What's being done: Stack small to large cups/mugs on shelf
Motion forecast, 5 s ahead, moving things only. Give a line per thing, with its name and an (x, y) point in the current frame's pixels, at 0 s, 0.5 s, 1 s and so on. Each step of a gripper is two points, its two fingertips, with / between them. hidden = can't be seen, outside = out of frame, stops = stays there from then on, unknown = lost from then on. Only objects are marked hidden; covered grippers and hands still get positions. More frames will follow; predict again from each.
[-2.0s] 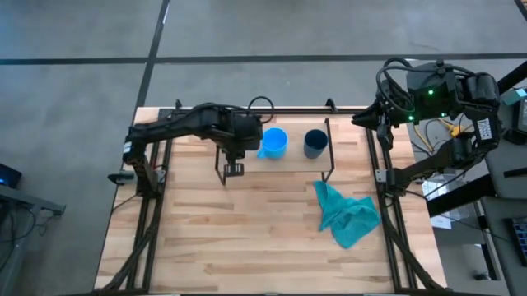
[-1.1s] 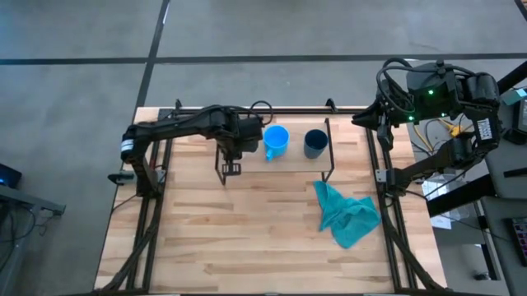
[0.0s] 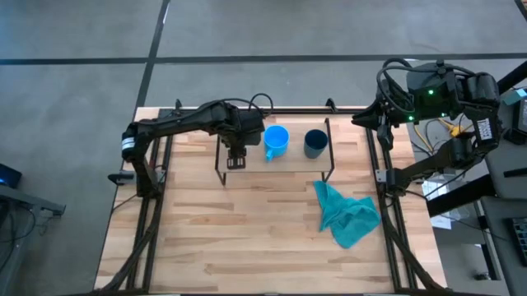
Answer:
robot's left gripper: (243, 145)/(243, 152) (231, 136)/(232, 144) (218, 122)/(220, 129) (183, 115)/(186, 121) (153, 120)/(156, 125) (168, 147)/(168, 152) (185, 151)/(184, 157) (191, 153)/(190, 159) (201, 160)/(199, 166) (205, 180)/(201, 185) (211, 174)/(210, 179)
robot's right gripper: (351, 121)/(352, 118) (351, 121)/(352, 118) (351, 121)/(352, 118) (367, 115)/(367, 112) (412, 118)/(411, 115) (410, 136)/(410, 133) (398, 159)/(397, 156) (381, 163)/(380, 160) (377, 164)/(376, 160) (358, 174)/(357, 171) (345, 174)/(344, 171)

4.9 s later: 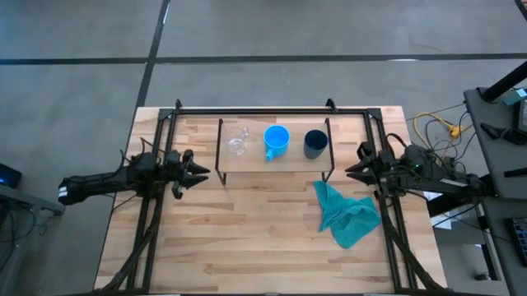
robot's right gripper: (347, 174)/(346, 171) (342, 176)/(341, 173) (337, 178)/(336, 175) stops

